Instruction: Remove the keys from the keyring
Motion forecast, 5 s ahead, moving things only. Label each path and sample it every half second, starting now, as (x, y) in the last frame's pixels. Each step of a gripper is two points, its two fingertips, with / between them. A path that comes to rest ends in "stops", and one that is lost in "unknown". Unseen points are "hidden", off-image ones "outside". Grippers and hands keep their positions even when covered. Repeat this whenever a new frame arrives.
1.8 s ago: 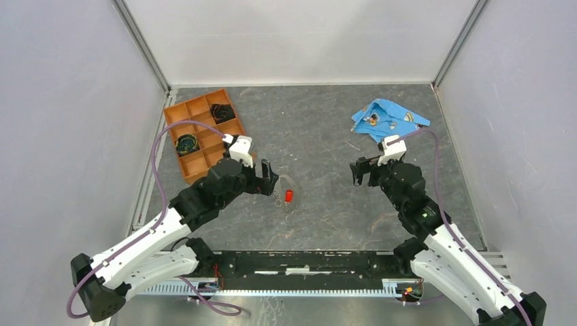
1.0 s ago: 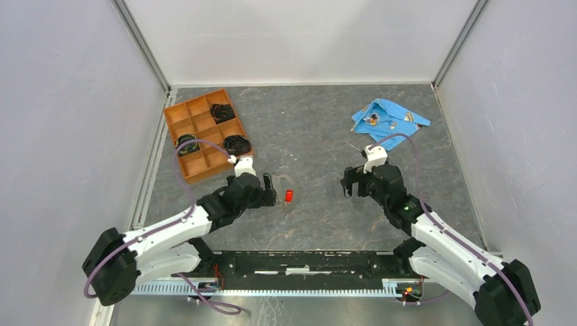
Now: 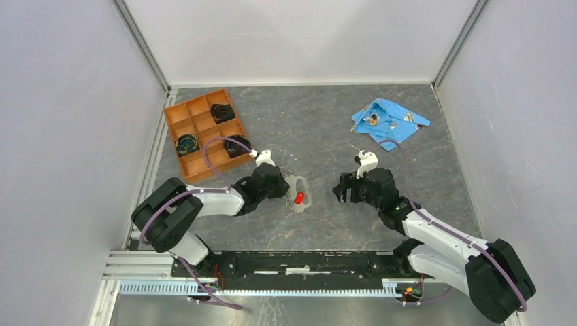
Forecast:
perforated metal keyring plate: (298, 193) (296, 192) (302, 191) (313, 178) (314, 180) (315, 183) (317, 191) (317, 197) (315, 192) (316, 188) (316, 185)
red-tagged key: (298, 198) (301, 199) (307, 199) (321, 196) (321, 202) (320, 208) (312, 220) (299, 225) (293, 218) (294, 213) (294, 207)
robot's left gripper: (286, 186)/(288, 185) (285, 188)/(290, 187) (293, 184)/(293, 184) (309, 169)/(309, 169) (312, 168)/(312, 168) (316, 177)/(316, 177) (320, 194)/(320, 194) (322, 194)/(322, 194) (318, 176)/(318, 176) stops
robot's right gripper: (334, 189)/(352, 183) (329, 192)/(344, 187) (326, 190)/(342, 184) (324, 185)/(340, 174) (324, 189)/(337, 169) (321, 196)/(328, 174) (322, 207)/(324, 179) (323, 204)/(323, 191) (324, 199)/(324, 195) (324, 201)/(325, 190) (321, 187)/(322, 184)

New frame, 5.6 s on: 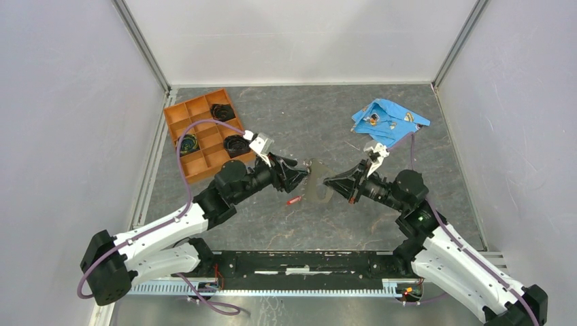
perforated metal keyring plate: (316, 181) (316, 179) (316, 180) (316, 180) (315, 182) (308, 172) (307, 168) (309, 160) (309, 161) (310, 165) (310, 169)
red-tagged key: (294, 200) hidden hidden (332, 186) hidden hidden (334, 179) (323, 173) (320, 175) (329, 182) (338, 182)
robot's left gripper: (299, 163)/(310, 171) (300, 178)/(311, 176) (314, 178)/(319, 168) (317, 178)/(320, 172) (320, 178)/(320, 178) (299, 170)/(299, 170) (296, 165)/(296, 165) (296, 156)/(296, 156) (292, 158)/(292, 158) (293, 163)/(293, 163) (294, 168)/(294, 168)
robot's right gripper: (325, 180)/(325, 180) (332, 183)/(332, 183) (329, 182)/(329, 182) (323, 180)/(323, 180) (320, 186)/(326, 177) (319, 197)/(337, 177) (323, 198)/(343, 177) (326, 193)/(349, 172) (324, 194)/(343, 174) (325, 193)/(341, 173) (324, 192)/(333, 178)

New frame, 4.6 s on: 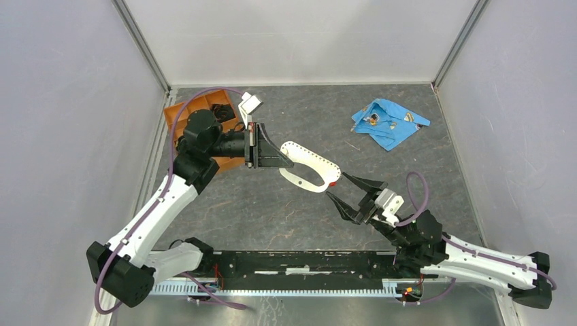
perforated metal keyring plate: (310, 167) (311, 170) (311, 172) (311, 172) (309, 177) (309, 179) (309, 179) (309, 183) (306, 180) (312, 178) (339, 170)
red-tagged key: (332, 184) (337, 183) (335, 185) (334, 188) (334, 194) (339, 193) (343, 190) (343, 183) (339, 180) (335, 177) (326, 174)
robot's left gripper: (293, 164)/(293, 164) (294, 168)/(294, 168) (295, 169)/(295, 169) (294, 170)/(294, 170) (291, 174)/(291, 174) (292, 176)/(292, 176) (292, 176)/(292, 176) (294, 181)/(294, 181) (292, 177)/(292, 177) (289, 178)/(289, 180) (281, 171)/(283, 182)
robot's right gripper: (326, 192)/(341, 174) (324, 192)/(333, 178) (325, 193)/(336, 177) (323, 198)/(335, 180) (325, 199)/(338, 178) (325, 194)/(331, 183) (330, 187)/(332, 183) (337, 180)/(338, 180) (334, 180)/(335, 179) (331, 175)/(331, 174) (325, 172)/(326, 171)

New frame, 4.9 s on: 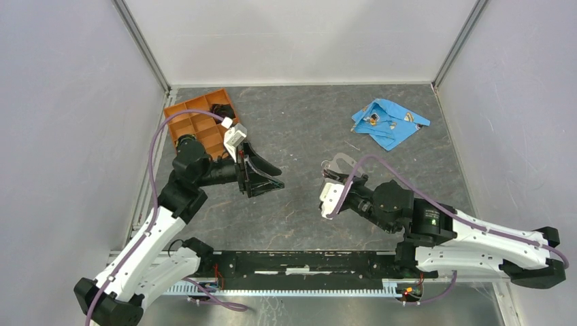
perforated metal keyring plate: (343, 167) (312, 192) (302, 207) (312, 211) (320, 211) (326, 210) (318, 207) stops
red-tagged key: (326, 173) (325, 182) (326, 189) (323, 195) (321, 198) (321, 196) (325, 190) (328, 185) (329, 185) (328, 188) (327, 190)
robot's left gripper: (282, 172)/(284, 183) (293, 168)/(294, 178) (306, 173)/(307, 182) (317, 185)/(316, 194) (320, 189)/(319, 197) (321, 192)/(320, 197) (322, 190)/(322, 190) (322, 187)/(322, 187) (322, 186)/(322, 186) (323, 188)/(322, 193) (324, 188)/(324, 195)
robot's right gripper: (326, 172)/(326, 171) (324, 178)/(324, 177) (324, 187)/(324, 186) (320, 194)/(320, 193) (318, 195)/(318, 194) (318, 192)/(318, 191) (321, 188)/(321, 187) (326, 181)/(326, 180) (325, 182)/(326, 181) stops

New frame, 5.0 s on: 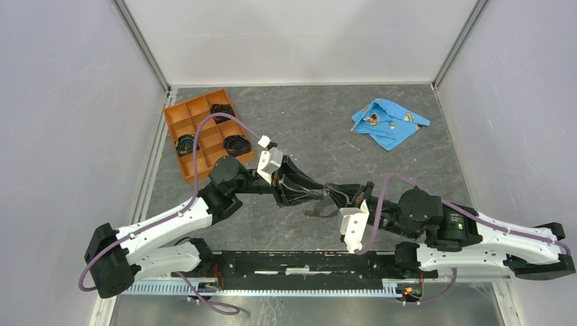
perforated metal keyring plate: (322, 206) (317, 207) (320, 204) (322, 204) (320, 202) (319, 197) (318, 197) (325, 192) (312, 201) (313, 214) (318, 209)
red-tagged key: (327, 190) (327, 190) (328, 189) (330, 186) (333, 183) (336, 180) (336, 179) (331, 182) (332, 189) stops
robot's left gripper: (324, 188)/(324, 195) (326, 190)/(325, 197) (328, 192)/(328, 192) (328, 193)/(328, 193) (328, 188)/(328, 188) (325, 177)/(325, 177) (326, 177)/(326, 177) (320, 175)/(320, 180) (321, 177)/(321, 184) (329, 186)/(327, 193) (331, 191)/(331, 193)
robot's right gripper: (325, 186)/(325, 185) (324, 186)/(324, 186) (325, 185)/(325, 184) (327, 181)/(327, 181) (331, 179)/(331, 178) (333, 177)/(333, 177) (332, 176)/(333, 176) (330, 179)/(330, 178) (330, 186)/(330, 185) stops

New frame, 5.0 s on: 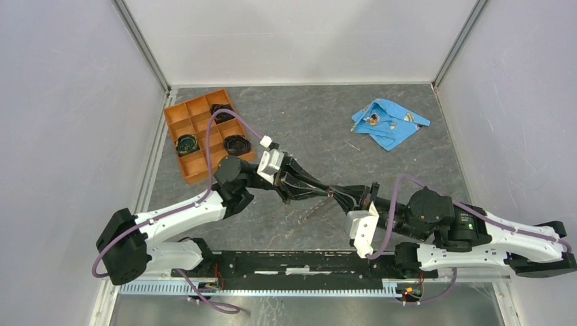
perforated metal keyring plate: (318, 209) (329, 202) (321, 205) (326, 200) (320, 198) (318, 194) (316, 191) (318, 198) hidden hidden (305, 187)
red-tagged key: (331, 192) (334, 186) (336, 183) (337, 181) (337, 180) (336, 181) (335, 181) (333, 179) hidden hidden hidden
robot's left gripper: (331, 191)/(331, 193) (334, 185)/(334, 185) (334, 189)/(334, 189) (333, 188)/(333, 188) (329, 178)/(329, 178) (326, 169)/(326, 169) (322, 169)/(322, 173) (321, 172)/(321, 179) (311, 173)/(313, 177) (299, 170)/(302, 177) (302, 168)/(304, 173)
robot's right gripper: (327, 188)/(327, 187) (331, 181)/(331, 180) (331, 179)/(331, 178) (333, 177)/(333, 177) (334, 175)/(334, 175) (334, 175)/(334, 174) (333, 177)/(333, 177) (329, 175)/(329, 175) (319, 170)/(319, 169) (316, 161)/(316, 160) (309, 162)/(310, 161)

